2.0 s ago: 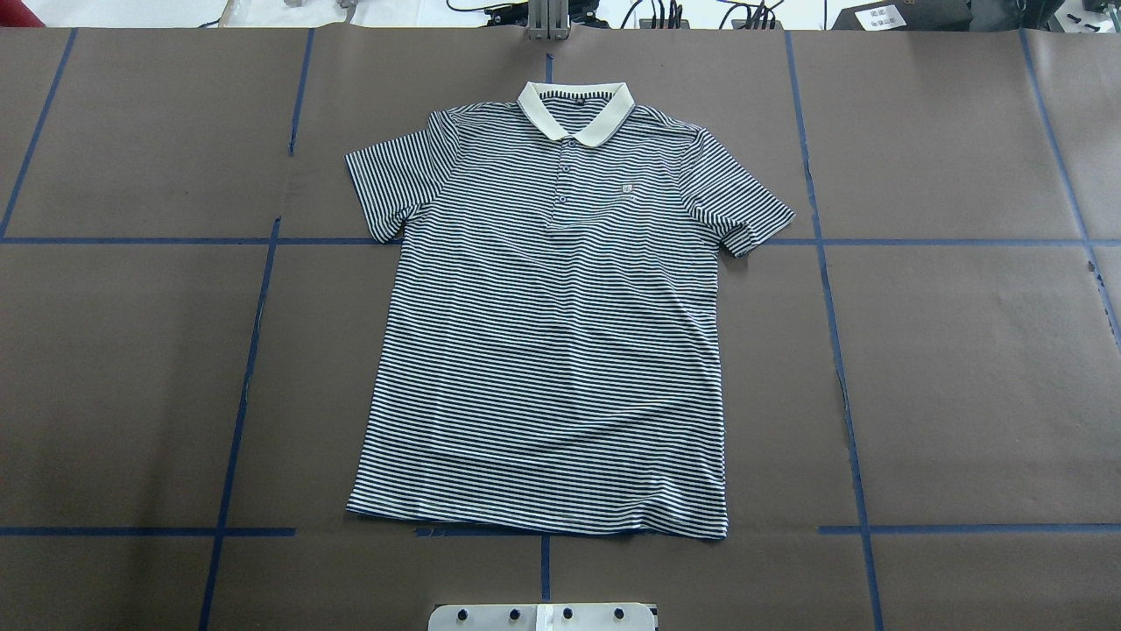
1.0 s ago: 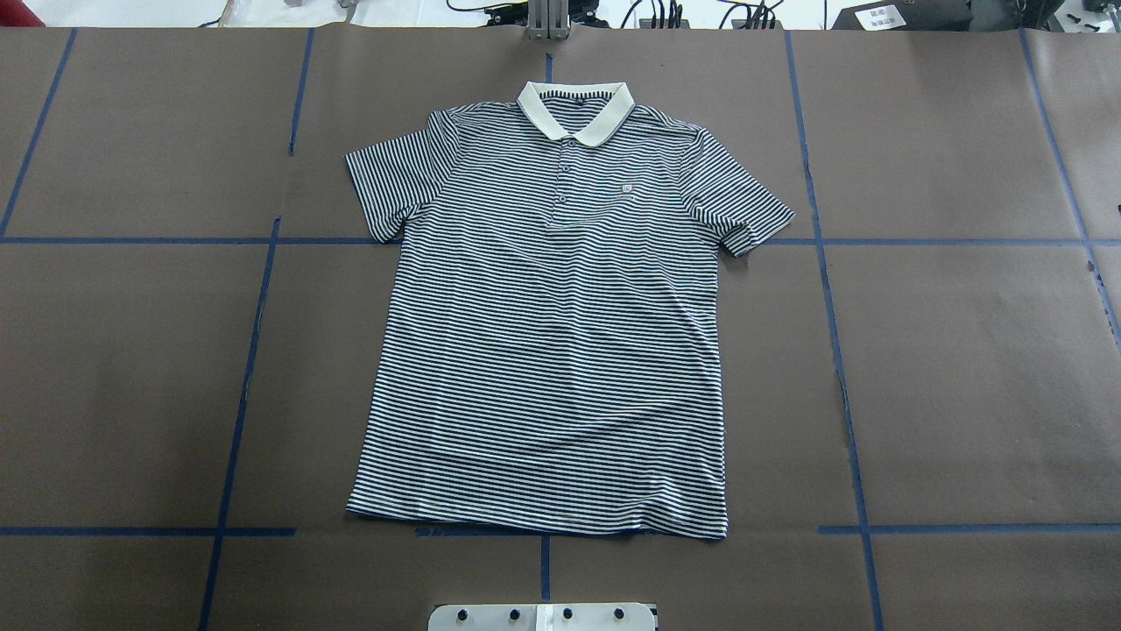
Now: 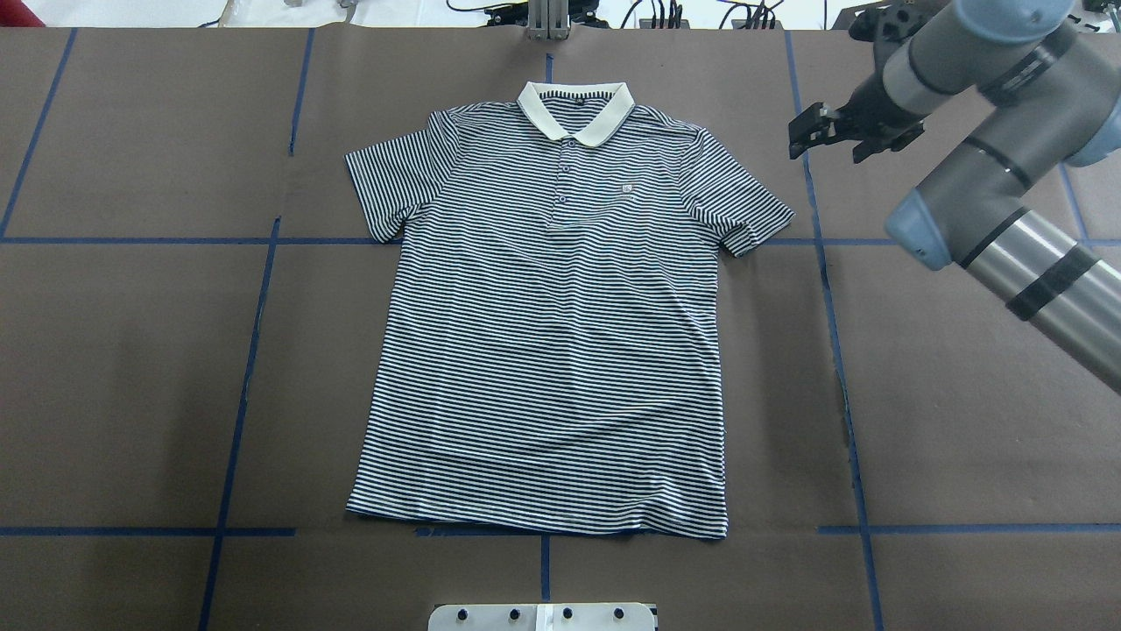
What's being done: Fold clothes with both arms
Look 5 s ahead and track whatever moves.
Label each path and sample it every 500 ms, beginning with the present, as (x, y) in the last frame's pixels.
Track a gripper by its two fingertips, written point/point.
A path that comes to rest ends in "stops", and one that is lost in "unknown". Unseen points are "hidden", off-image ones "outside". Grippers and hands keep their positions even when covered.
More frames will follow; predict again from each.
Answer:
robot's right gripper: (791, 156)/(849, 159) (750, 199)/(807, 203) (758, 209)/(811, 213) (767, 212)/(803, 214) (778, 213)/(788, 214) (778, 209)/(779, 209) (741, 176)/(741, 176) (664, 168)/(665, 168) (622, 156)/(622, 156) (603, 149)/(633, 154) (599, 155)/(658, 165)

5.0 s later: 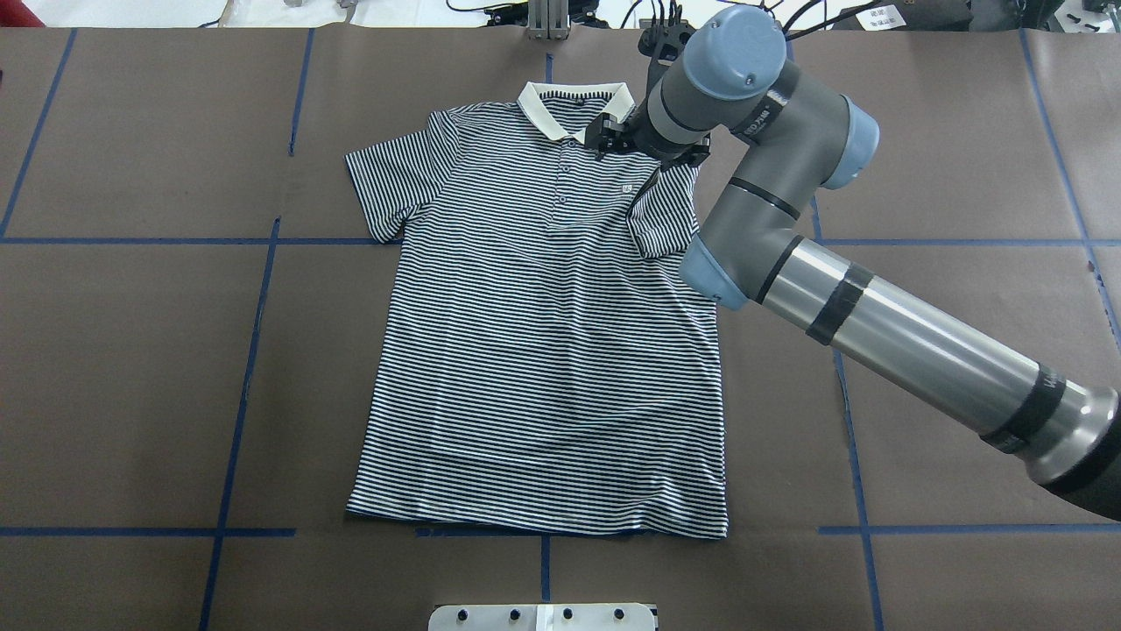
robot's left gripper: outside (21, 71)/(80, 74) (30, 73)/(90, 74) (86, 73)/(147, 70) (177, 75)/(242, 70) (237, 73)/(299, 67) (268, 78)/(327, 73) (296, 79)/(353, 75) (337, 128)/(389, 123) (336, 143)/(385, 138) (335, 151)/(382, 147)
robot's right gripper: (600, 155)/(659, 165) (596, 153)/(658, 163) (583, 143)/(647, 153) (610, 118)/(674, 132) (662, 127)/(722, 150) (701, 149)/(756, 175) (691, 151)/(747, 179) (683, 151)/(740, 177) (697, 147)/(754, 170) stops

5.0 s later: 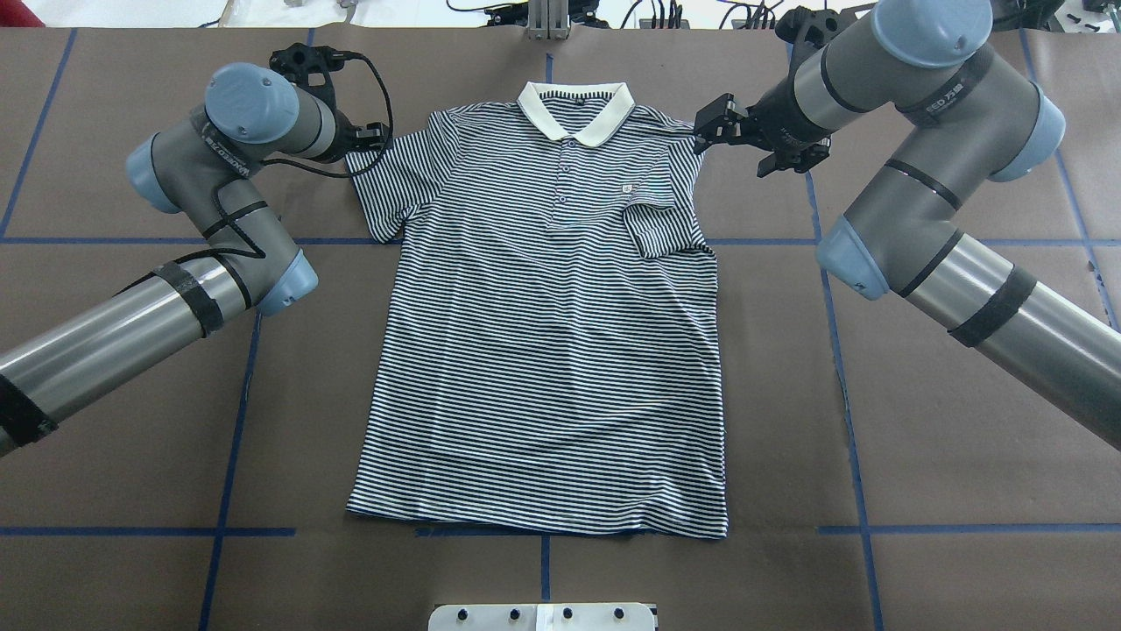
robot's left gripper: (335, 151)/(382, 148) (344, 159)/(380, 156) (356, 158)/(372, 157) (391, 134)/(392, 134) (476, 130)/(478, 130) (499, 123)/(520, 113) (482, 134)/(539, 109) (377, 186)/(441, 177) (346, 203)/(411, 198) stops
robot's right gripper: (698, 149)/(756, 170) (698, 150)/(756, 170) (698, 149)/(756, 170) (697, 150)/(755, 171) (695, 148)/(753, 170) (696, 149)/(754, 170) (692, 169)/(750, 188) (704, 305)/(765, 326) (681, 450)/(746, 478) (683, 488)/(744, 515) (692, 495)/(751, 522)

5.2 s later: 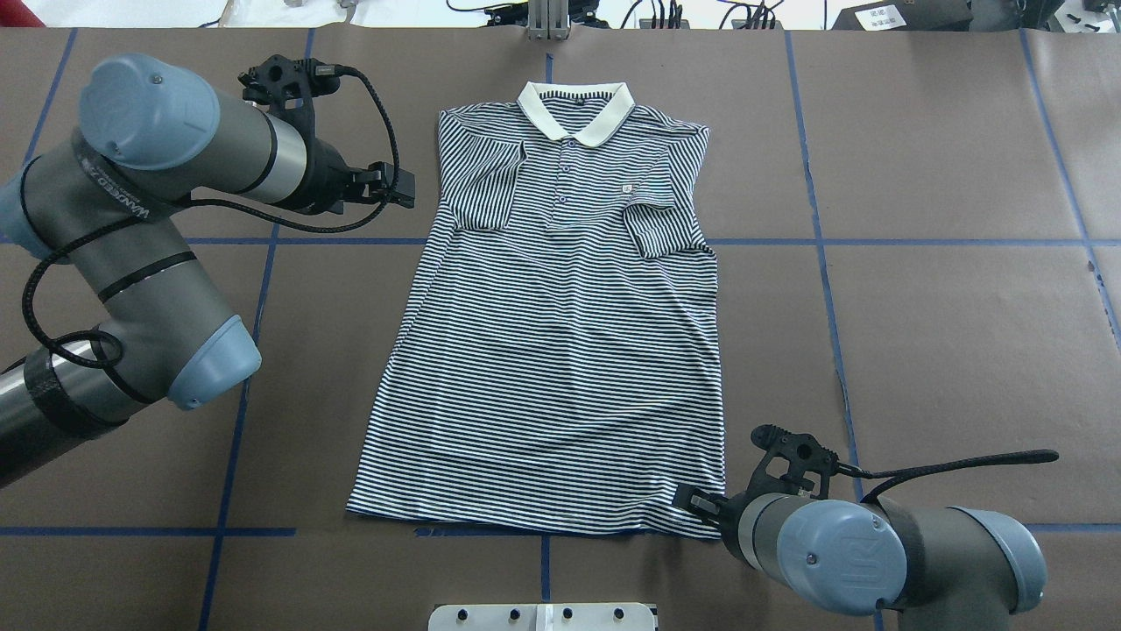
robot's left gripper: (345, 205)/(409, 200) (345, 205)/(409, 200) (345, 205)/(409, 200) (344, 205)/(408, 201) (335, 226)/(399, 214) (299, 347)/(362, 319) (337, 448)/(395, 419) (339, 480)/(396, 453) (337, 492)/(393, 467) (342, 505)/(392, 483) (360, 506)/(380, 497)
robot's right gripper: (691, 501)/(750, 527) (688, 522)/(745, 546) (698, 527)/(736, 544) (714, 536)/(714, 536) (712, 527)/(713, 527) (708, 514)/(709, 514) (706, 507)/(706, 507) stops

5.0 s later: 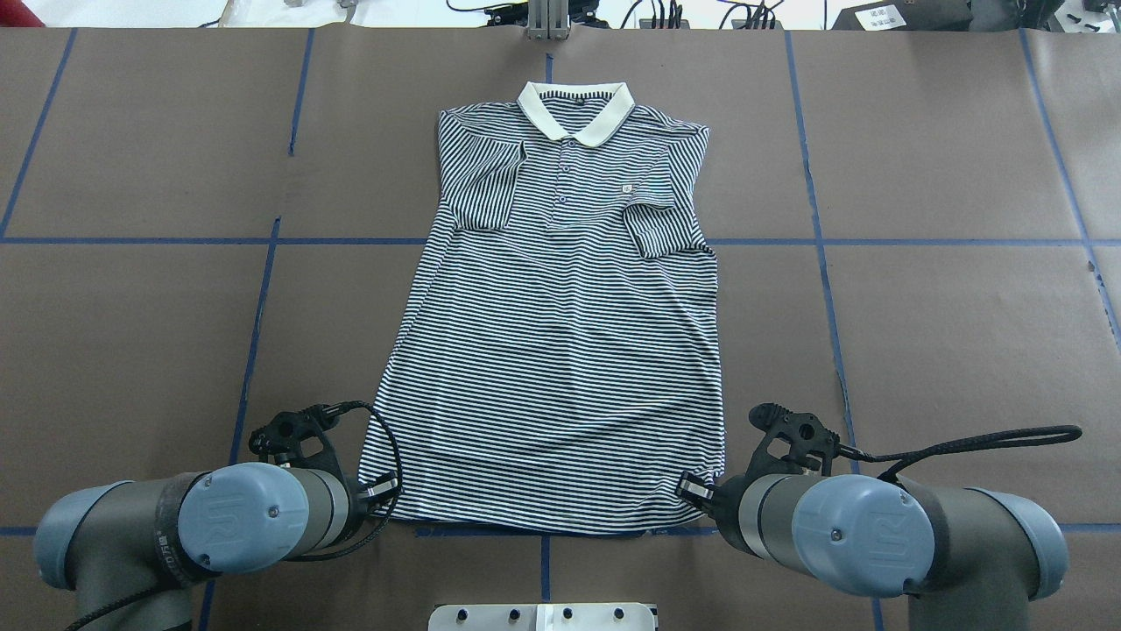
striped polo shirt: (554, 326) (556, 333) (559, 343) (553, 342) (548, 341) (542, 329) (535, 305) (528, 288) stops
robot's left gripper: (361, 506)/(379, 498) (375, 500)/(376, 500) (374, 556)/(376, 555) outside (336, 553)/(338, 552) (335, 402)/(336, 402) (341, 306)/(343, 306) (340, 235)/(341, 235) (339, 203)/(341, 203) (360, 189)/(361, 189) (342, 191)/(383, 179)
robot's right gripper: (703, 501)/(703, 502) (704, 499)/(704, 500) (709, 523)/(710, 524) (747, 562)/(748, 563) (726, 501)/(726, 501) (691, 347)/(691, 347) (700, 240)/(700, 240) (689, 185)/(690, 186) (686, 172)/(686, 172) (672, 162)/(672, 162) (664, 159)/(686, 169)

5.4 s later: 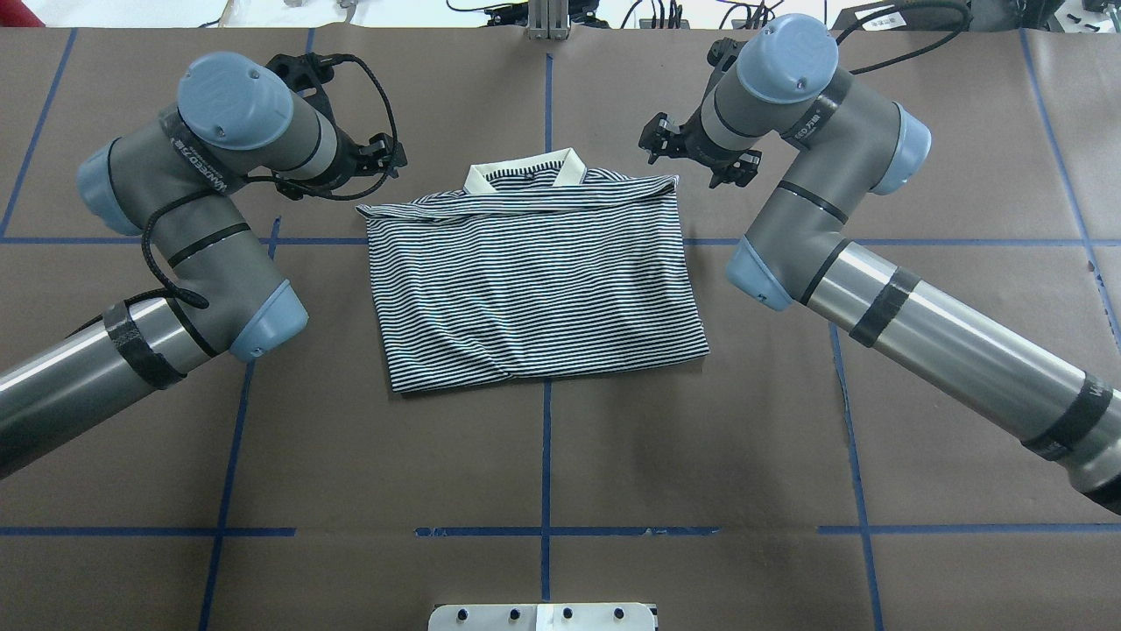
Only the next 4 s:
striped polo shirt: (531, 280) (531, 280) (531, 280) (531, 280) (532, 281) (573, 314) (650, 381) (669, 408) (669, 408)
robot's left gripper: (332, 190)/(392, 171) (343, 180)/(405, 161) (345, 178)/(408, 158) (345, 177)/(408, 158) (345, 178)/(407, 158) (346, 177)/(409, 157) (355, 181)/(418, 162) (386, 258)/(448, 228) (449, 433)/(499, 391)
robot's right gripper: (653, 163)/(708, 184) (655, 259)/(711, 282) (668, 321)/(725, 341) (676, 336)/(722, 352) (691, 348)/(698, 350) (745, 389)/(747, 389) (838, 514)/(840, 514) (801, 482)/(842, 491) (762, 334)/(828, 361)

